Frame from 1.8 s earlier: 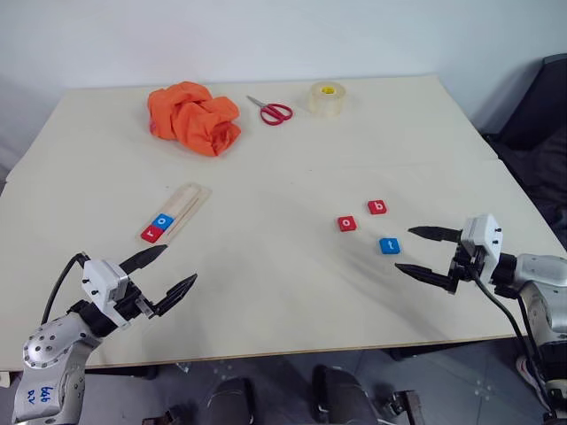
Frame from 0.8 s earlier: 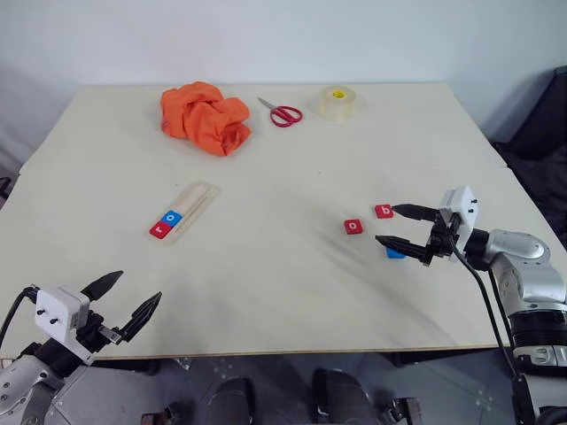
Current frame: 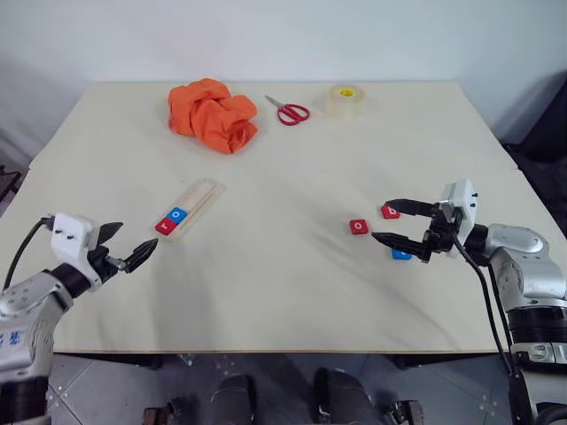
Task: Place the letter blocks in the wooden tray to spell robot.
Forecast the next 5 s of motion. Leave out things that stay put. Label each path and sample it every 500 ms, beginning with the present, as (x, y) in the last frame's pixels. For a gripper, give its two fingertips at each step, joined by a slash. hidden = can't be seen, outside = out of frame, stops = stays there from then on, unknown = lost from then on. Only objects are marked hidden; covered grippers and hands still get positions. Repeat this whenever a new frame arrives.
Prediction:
wooden tray: (190, 210) (189, 210) (189, 210) (189, 211) (234, 231) (289, 256) (306, 270) (307, 274) stops
red letter r block: (166, 227) (164, 227) (165, 227) (167, 228) (207, 240) (255, 257) (271, 267) stops
blue letter o block: (176, 215) (175, 215) (176, 215) (179, 216) (223, 233) (273, 254) (290, 267) stops
left gripper: (123, 223)/(159, 238) (149, 216)/(177, 231) (163, 215)/(188, 230) (167, 216)/(190, 230) (211, 227)/(225, 250) (263, 243)/(269, 274) (281, 251)/(284, 287) (269, 236)/(273, 277) (253, 230)/(257, 273) (241, 240)/(242, 282) (239, 249)/(237, 293)
right gripper: (385, 203)/(371, 234) (382, 206)/(369, 239) (382, 209)/(368, 242) (382, 209)/(368, 242) (391, 219)/(379, 253) (402, 232)/(390, 267) (406, 234)/(393, 270) (412, 220)/(390, 249) (417, 215)/(388, 236) (420, 223)/(387, 237) (420, 215)/(386, 224)

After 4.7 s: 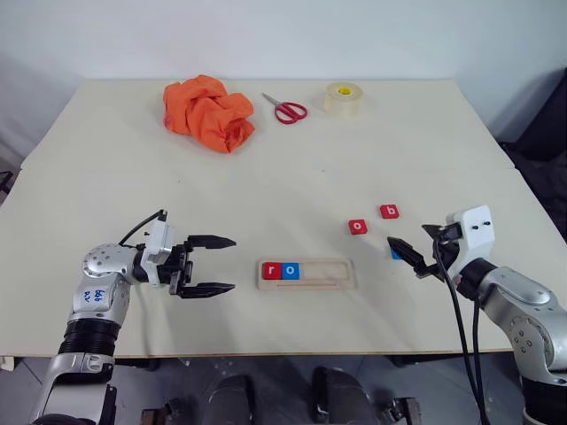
red letter b block: (389, 212) (385, 210) (384, 208) (384, 205) (390, 214) (398, 254) (398, 274) (396, 275) (396, 275) (395, 274) (390, 266)
left gripper: (237, 243)/(236, 286) (240, 253)/(237, 297) (237, 261)/(238, 308) (239, 259)/(240, 306) (240, 258)/(242, 305) (239, 258)/(239, 305) (239, 258)/(240, 304) (239, 258)/(240, 304) (237, 261)/(240, 307) (229, 264)/(235, 311) (229, 261)/(236, 308)
right gripper: (421, 226)/(387, 237) (419, 207)/(385, 215) (400, 198)/(372, 210) (397, 199)/(375, 208) (402, 212)/(381, 218) (409, 254)/(387, 257) (413, 272)/(387, 279) (417, 265)/(389, 287) (414, 256)/(404, 291) (400, 257)/(395, 290) (395, 257)/(390, 276)

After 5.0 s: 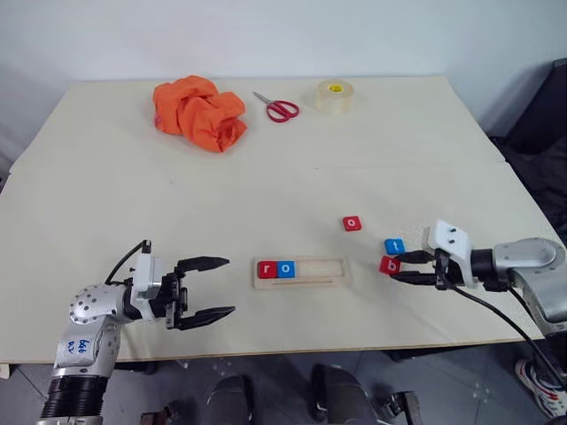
red letter b block: (390, 266) (334, 257) (309, 265) (307, 267) (305, 268) (307, 269) stops
left gripper: (229, 261)/(236, 308) (228, 258)/(233, 304) (222, 259)/(227, 304) (222, 259)/(228, 304) (223, 258)/(229, 303) (224, 252)/(230, 298) (224, 247)/(230, 291) (227, 243)/(230, 286) (227, 243)/(230, 286) (228, 251)/(233, 295) (228, 255)/(234, 300)
right gripper: (395, 257)/(390, 276) (338, 247)/(335, 267) (312, 254)/(310, 274) (309, 255)/(309, 276) (311, 251)/(310, 275) (324, 235)/(318, 269) (401, 234)/(381, 263) (430, 239)/(407, 267) (429, 233)/(405, 261) (386, 220)/(361, 243) (367, 219)/(342, 228)

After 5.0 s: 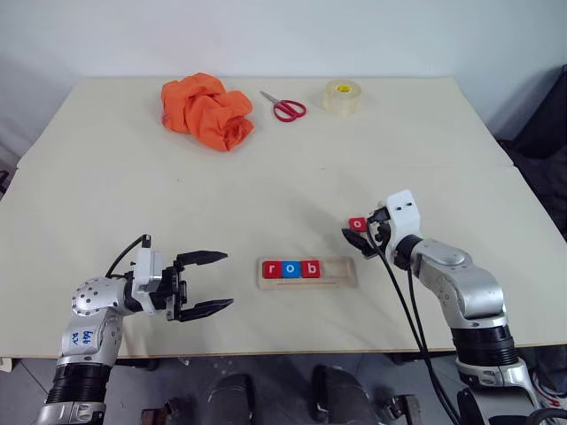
red letter o block: (358, 225) (364, 215) (382, 240) (386, 266) (382, 267) (382, 267) (382, 267) (371, 253) (351, 251) (338, 258) (329, 264)
left gripper: (228, 255)/(234, 300) (228, 252)/(235, 297) (230, 252)/(233, 297) (230, 254)/(232, 299) (223, 257)/(223, 304) (212, 252)/(215, 299) (214, 268)/(215, 318) (213, 258)/(216, 307) (214, 251)/(218, 299) (215, 257)/(218, 305) (216, 260)/(218, 308)
right gripper: (367, 219)/(342, 228) (372, 211)/(353, 218) (393, 239)/(372, 243) (397, 263)/(374, 270) (399, 251)/(366, 273) (377, 246)/(372, 284) (369, 256)/(371, 282) (359, 244)/(358, 265) (339, 243)/(338, 262) (326, 250)/(325, 268) (317, 254)/(316, 274)

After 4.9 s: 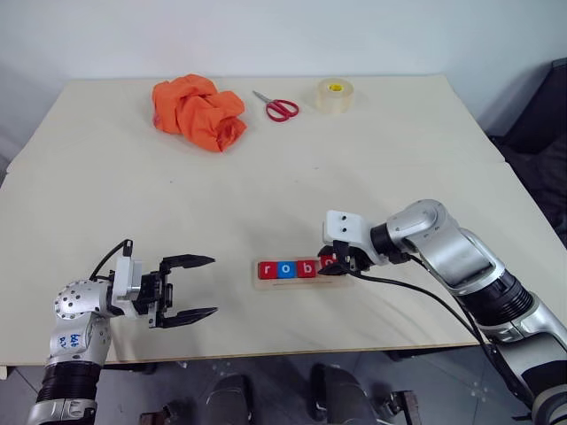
red letter o block: (330, 263) (324, 267) (325, 268) (323, 268) stops
left gripper: (215, 260)/(218, 308) (217, 259)/(219, 307) (218, 255)/(221, 303) (221, 251)/(225, 297) (222, 259)/(225, 306) (222, 258)/(226, 306) (227, 248)/(231, 294) (229, 243)/(233, 288) (234, 244)/(237, 288) (236, 249)/(237, 295) (236, 248)/(237, 295)
right gripper: (317, 255)/(317, 273) (314, 252)/(313, 282) (322, 250)/(321, 284) (342, 253)/(340, 268) (331, 264)/(330, 268) (329, 268)/(328, 272) (349, 249)/(345, 276) (424, 256)/(401, 281) (434, 256)/(402, 270) (413, 242)/(384, 248) (404, 246)/(383, 251)

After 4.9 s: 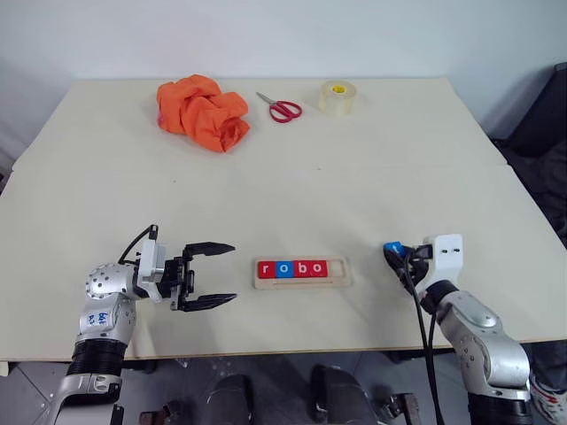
blue letter t block: (394, 250) (392, 257) (390, 264) (390, 266) (393, 264) (370, 252) (353, 260) (335, 268) stops
left gripper: (236, 248)/(237, 295) (236, 248)/(237, 294) (236, 247)/(237, 293) (235, 250)/(237, 297) (231, 255)/(234, 303) (233, 251)/(237, 298) (233, 253)/(237, 300) (232, 255)/(238, 302) (219, 250)/(228, 297) (202, 245)/(215, 290) (190, 242)/(206, 287)
right gripper: (404, 246)/(384, 250) (405, 243)/(378, 255) (406, 241)/(372, 261) (389, 244)/(378, 280) (385, 255)/(384, 273) (361, 244)/(360, 262) (344, 249)/(343, 270) (327, 254)/(326, 279) (351, 246)/(351, 280) (385, 237)/(386, 276) (401, 228)/(402, 267)

